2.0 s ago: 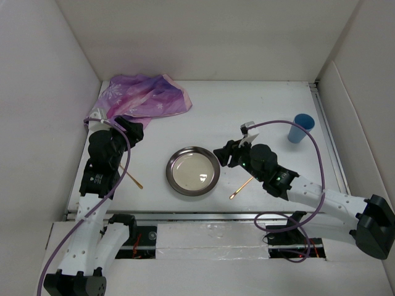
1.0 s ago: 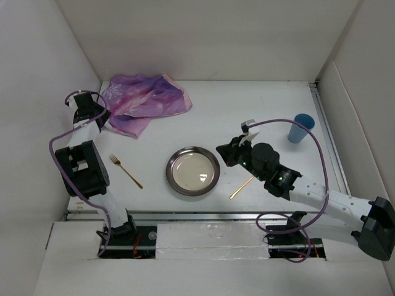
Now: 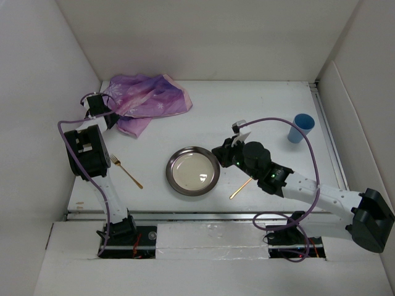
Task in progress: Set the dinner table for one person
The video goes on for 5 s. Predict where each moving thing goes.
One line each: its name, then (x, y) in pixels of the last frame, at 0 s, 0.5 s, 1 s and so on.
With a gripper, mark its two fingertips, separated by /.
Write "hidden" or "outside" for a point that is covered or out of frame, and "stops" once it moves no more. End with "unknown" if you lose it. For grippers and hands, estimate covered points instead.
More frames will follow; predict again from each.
purple Elsa cloth placemat: (143, 102) (143, 102) (143, 102) (148, 104) (162, 112) stops
robot's left gripper: (114, 121)/(117, 118) (108, 118)/(112, 113) (113, 120)/(115, 117) (132, 112)/(133, 111) (219, 104)/(226, 104) (164, 116)/(169, 112) (102, 151)/(103, 143) (99, 147)/(100, 140) (107, 149)/(108, 144) (105, 145)/(106, 144) (106, 144)/(106, 143)
robot's right gripper: (212, 149)/(212, 149) (211, 149)/(211, 149) (211, 149)/(211, 149) (212, 148)/(212, 148) (221, 141)/(228, 141) (232, 130)/(232, 130) (227, 134)/(233, 137) (222, 130)/(229, 133) (222, 131)/(229, 134) (223, 136)/(230, 140) (221, 138)/(228, 142)

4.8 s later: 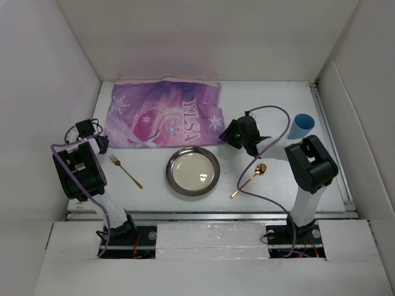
purple Elsa cloth placemat: (164, 114) (164, 114) (164, 114) (166, 105) (179, 98) (186, 106) (192, 85) (197, 80) (198, 108) (199, 113) (200, 116)
robot's left gripper: (106, 145)/(106, 143) (106, 144)/(106, 142) (106, 143)/(106, 142) (104, 135)/(104, 134) (93, 65)/(93, 64) (85, 49)/(86, 47) (115, 63)/(115, 61) (118, 57)/(119, 55) (140, 122)/(140, 121) (141, 133)/(141, 132) (138, 134)/(139, 131)
robot's right gripper: (220, 136)/(227, 140) (223, 138)/(229, 142) (224, 141)/(227, 143) (228, 136)/(228, 136) (261, 55)/(261, 55) (294, 44)/(294, 44) (264, 43)/(264, 43) (278, 46)/(278, 46) (260, 122)/(260, 122) (261, 135)/(261, 135) (265, 137)/(267, 139)

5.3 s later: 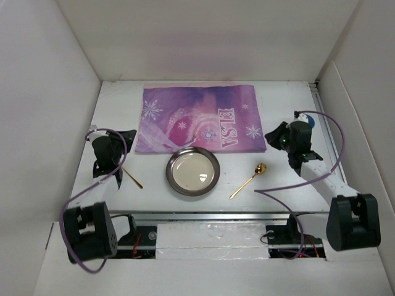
round metal plate: (193, 171) (193, 171) (191, 172) (191, 148) (193, 125) (194, 119) stops
robot's left gripper: (134, 133)/(135, 130) (143, 123)/(145, 123) (147, 136)/(150, 136) (144, 136)/(148, 136) (144, 137)/(148, 136) (144, 137)/(148, 136) (142, 137)/(145, 136) (129, 145)/(136, 140) (123, 173)/(134, 160) (121, 181)/(129, 172) (120, 172)/(122, 169)
robot's right gripper: (264, 135)/(264, 135) (216, 171)/(225, 171) (211, 169)/(212, 169) (210, 160)/(210, 160) (214, 116)/(214, 116) (211, 120)/(211, 120) (210, 117)/(213, 121) (215, 114)/(223, 119) (223, 129)/(227, 130) (235, 129)/(240, 129) (235, 129)/(239, 130)

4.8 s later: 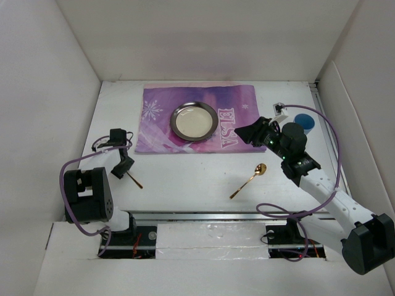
gold fork: (125, 171) (126, 171) (138, 123) (157, 119) (158, 120) stops
robot's left gripper: (121, 175)/(127, 169) (122, 169)/(123, 168) (132, 114)/(133, 113) (155, 116)/(157, 116) (158, 113)/(160, 113) (159, 117)/(161, 117) (160, 116)/(162, 116) (157, 112)/(163, 112) (169, 116)/(172, 116) (149, 150)/(157, 153) (153, 156)/(160, 159)
robot's right gripper: (235, 129)/(239, 130) (235, 129)/(240, 130) (235, 129)/(240, 130) (235, 129)/(240, 130) (233, 131)/(238, 132) (230, 133)/(236, 134) (231, 133)/(236, 134) (236, 132)/(236, 132) (246, 155)/(246, 155) (249, 178)/(254, 181) (241, 176)/(244, 178)

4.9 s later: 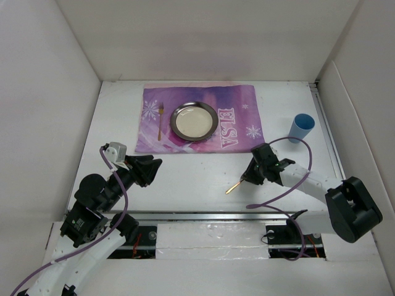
gold spoon: (246, 178) (242, 175) (244, 175) (249, 179) (237, 167) (233, 135) (231, 121) (228, 121) stops
robot's left gripper: (154, 155)/(161, 159) (145, 155)/(154, 159) (141, 155)/(150, 158) (141, 154)/(149, 157) (143, 152)/(152, 154) (146, 150)/(155, 151) stops
robot's right gripper: (242, 177)/(246, 179) (241, 173)/(245, 175) (251, 171)/(256, 173) (251, 174)/(251, 174) (241, 160)/(241, 160) (227, 118)/(227, 118) (232, 111)/(232, 111) (228, 114)/(228, 114) (226, 113)/(226, 113) (236, 102)/(236, 102) (293, 99)/(301, 104)

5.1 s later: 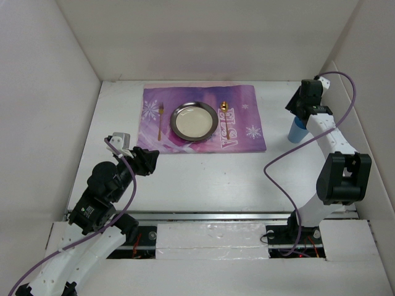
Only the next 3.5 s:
blue plastic cup: (301, 128) (301, 126) (263, 91) (249, 89) stops
robot's left gripper: (149, 149)/(158, 150) (149, 149)/(158, 150) (149, 149)/(158, 150) (148, 149)/(158, 149) (148, 148)/(158, 149) (145, 148)/(161, 149) (137, 147)/(160, 148) (134, 148)/(158, 149)
robot's right gripper: (293, 106)/(301, 110) (296, 114)/(296, 114) (255, 72)/(255, 72) (244, 79)/(244, 79) (240, 81)/(241, 81) (234, 81)/(248, 81) (246, 67)/(267, 69) (277, 121)/(295, 126)

